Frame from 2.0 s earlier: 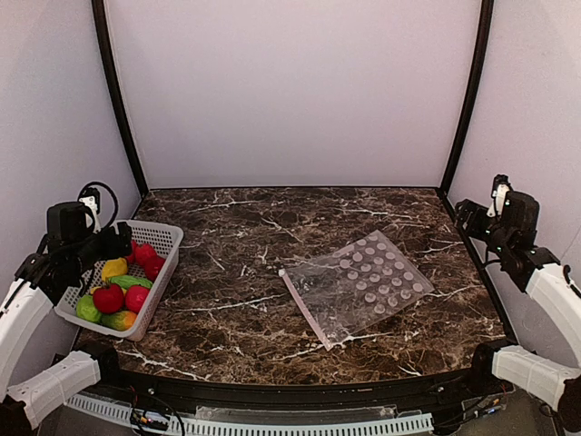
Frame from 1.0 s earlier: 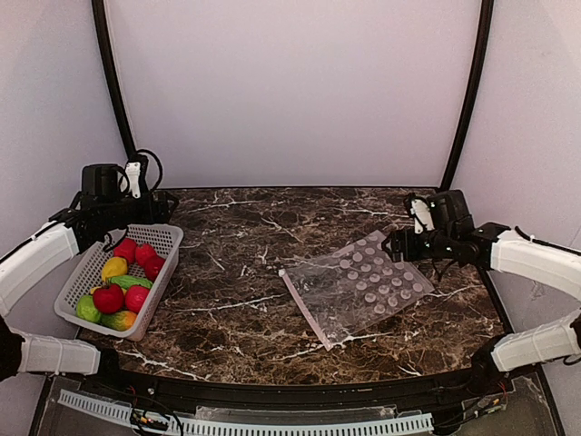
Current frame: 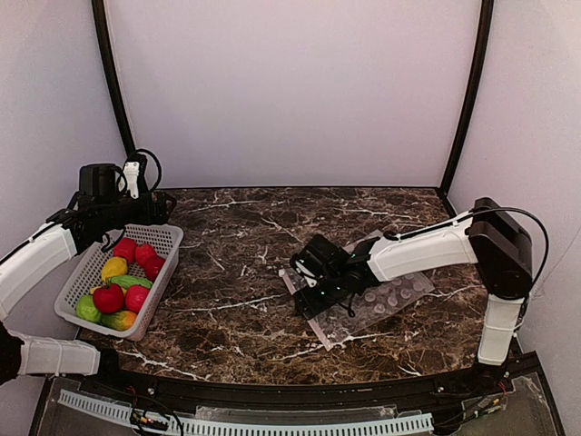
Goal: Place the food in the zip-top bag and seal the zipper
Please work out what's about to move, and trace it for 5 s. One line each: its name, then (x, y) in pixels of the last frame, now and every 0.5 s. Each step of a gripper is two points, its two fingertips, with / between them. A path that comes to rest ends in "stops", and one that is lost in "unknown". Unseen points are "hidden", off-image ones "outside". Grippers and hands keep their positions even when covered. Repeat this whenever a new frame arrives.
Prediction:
clear zip-top bag with pink zipper: (354, 287) (356, 286) (357, 283) (336, 263) (294, 264) (290, 280) (295, 282) (288, 285) (275, 281) (267, 289) (268, 290)
left gripper: (176, 201)/(172, 210) (176, 201)/(172, 210) (177, 201)/(173, 210) (193, 211)/(191, 217) (206, 189)/(211, 205) (223, 190)/(234, 209) (234, 192)/(243, 210) (236, 195)/(242, 206) (241, 209)/(244, 215) (246, 220)/(247, 225) (247, 221)/(248, 225)
right gripper: (296, 305)/(303, 317) (302, 304)/(307, 312) (305, 301)/(309, 306) (295, 265)/(297, 270) (292, 240)/(293, 245) (298, 237)/(300, 242) (302, 238)/(304, 243) (304, 232)/(307, 238) (310, 212)/(313, 218) (276, 226)/(280, 233) (264, 230)/(269, 236)

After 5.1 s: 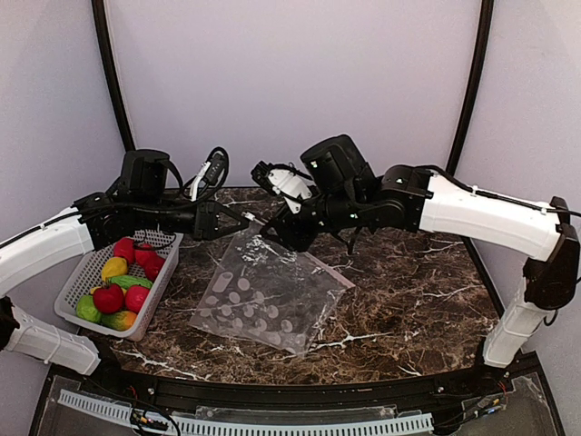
clear zip-top bag with pink zipper: (268, 290) (262, 292) (251, 292) stops
right gripper: (261, 231)/(266, 237) (261, 226)/(264, 232) (262, 226)/(264, 231) (266, 231)/(268, 236) (266, 233)/(269, 238) (264, 226)/(267, 233) (262, 210)/(265, 218) (257, 215)/(260, 222) (254, 216)/(256, 222) stops

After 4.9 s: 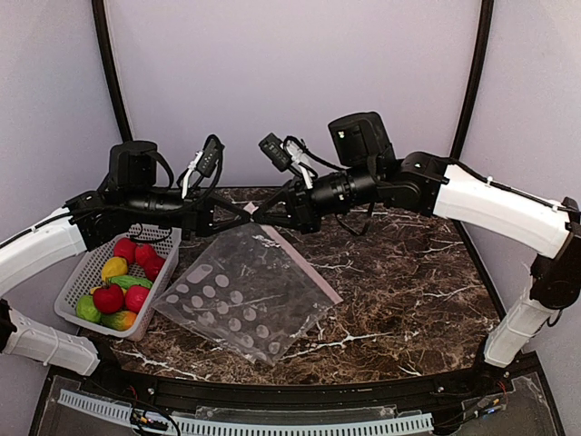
clear zip-top bag with pink zipper: (248, 290) (247, 289) (246, 287) (244, 283) (244, 282) (240, 281) (237, 279) (231, 280) (228, 283) (224, 285) (223, 286)
left gripper: (251, 215)/(251, 220) (250, 214)/(250, 219) (247, 211)/(247, 216) (240, 207)/(240, 211) (235, 203)/(235, 207) (230, 199)/(230, 203) (226, 195)/(226, 200) (223, 195)/(223, 200) stops
right gripper: (252, 215)/(254, 220) (253, 215)/(255, 221) (253, 217)/(255, 222) (254, 220)/(256, 225) (255, 221)/(257, 227) (255, 223)/(257, 228) (257, 227)/(259, 232) (260, 234)/(262, 239) (262, 242)/(264, 247) (266, 249)/(268, 255) (271, 257)/(272, 262)

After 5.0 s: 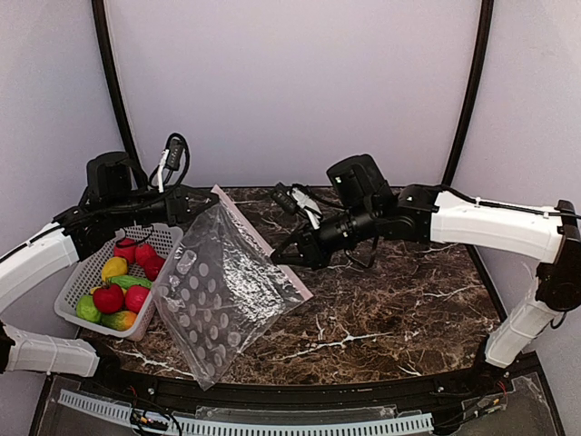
clear zip-top bag with pink zipper: (223, 286) (221, 284) (219, 283) (218, 283) (216, 282) (222, 289) (220, 292) (219, 292) (217, 292) (212, 294) (212, 294)
left gripper: (219, 195)/(219, 200) (215, 194)/(215, 199) (212, 193)/(212, 198) (209, 193)/(209, 197) (207, 193)/(207, 197) (207, 205)/(207, 210) (201, 213)/(201, 217) stops
right gripper: (271, 257)/(272, 262) (272, 262)/(274, 266) (276, 266)/(279, 271) (280, 270)/(283, 274) (286, 273)/(289, 279) (283, 270)/(286, 276) (274, 247)/(276, 252) (266, 253)/(268, 259) (257, 252)/(260, 256) (252, 256)/(255, 260) (251, 256)/(254, 261)

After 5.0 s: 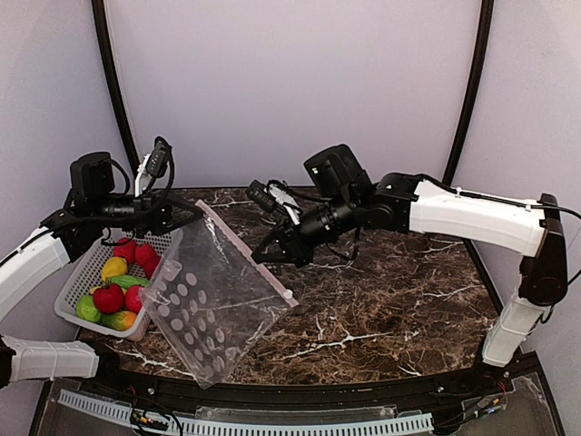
clear zip-top bag with pink zipper: (212, 294) (265, 236) (321, 209) (306, 228) (298, 233) (297, 234) (297, 236) (299, 239) (294, 239) stops
left gripper: (202, 211)/(202, 215) (203, 196)/(203, 202) (210, 202)/(210, 206) (235, 224)/(234, 228) (258, 233)/(257, 237) (269, 233)/(269, 237) (272, 231)/(272, 234) (271, 231)/(271, 234) (257, 238)/(257, 242) (247, 241)/(247, 245) (260, 235)/(260, 239)
right gripper: (251, 256)/(254, 261) (309, 207)/(312, 211) (334, 198)/(337, 203) (293, 232)/(296, 236) (278, 232)/(279, 236) (274, 232)/(276, 236) (274, 232)/(276, 236) (274, 232)/(276, 237) (280, 231)/(282, 236) stops

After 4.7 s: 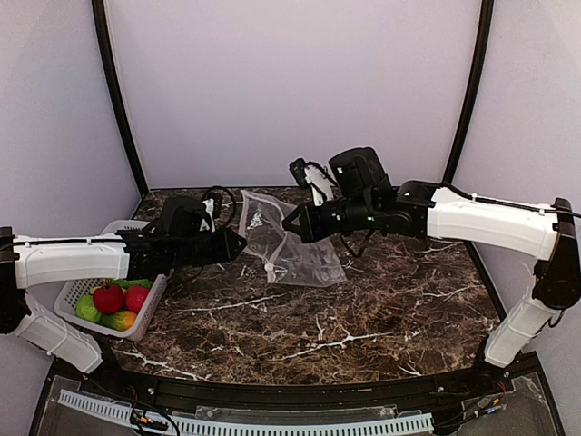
left gripper: (246, 241)/(246, 244) (273, 231)/(273, 234) (257, 234)/(257, 237) (247, 240)/(247, 244) (250, 242)/(250, 246) (251, 239)/(251, 243) (179, 242)/(179, 252) (125, 256)/(121, 272) (122, 276)/(105, 294) (127, 288)/(102, 307) (128, 290)/(103, 309)

